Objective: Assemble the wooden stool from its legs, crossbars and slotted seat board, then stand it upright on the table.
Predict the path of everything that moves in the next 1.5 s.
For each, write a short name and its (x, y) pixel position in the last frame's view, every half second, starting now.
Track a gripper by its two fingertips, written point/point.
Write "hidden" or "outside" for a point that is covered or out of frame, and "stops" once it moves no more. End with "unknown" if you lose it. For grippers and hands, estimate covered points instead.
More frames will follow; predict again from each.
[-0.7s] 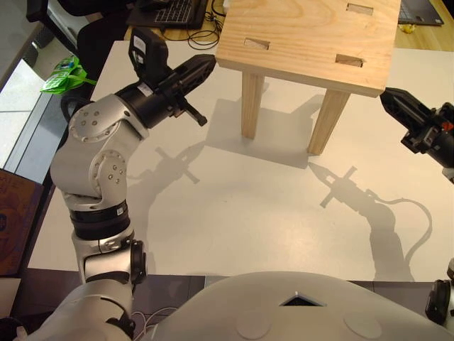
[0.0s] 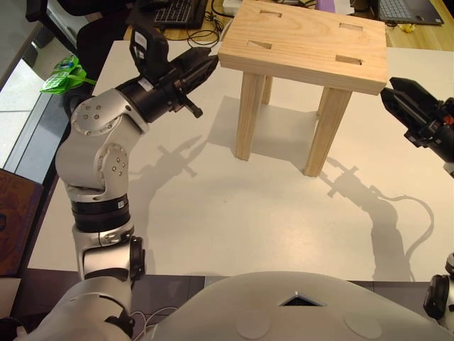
left gripper: (211, 49)/(218, 57) (189, 61)/(197, 67) (177, 98)/(186, 99) (174, 104)/(182, 104)
right gripper: (391, 79)/(382, 90) (407, 95)/(396, 101) (404, 139)/(392, 139) (404, 142)/(392, 141)

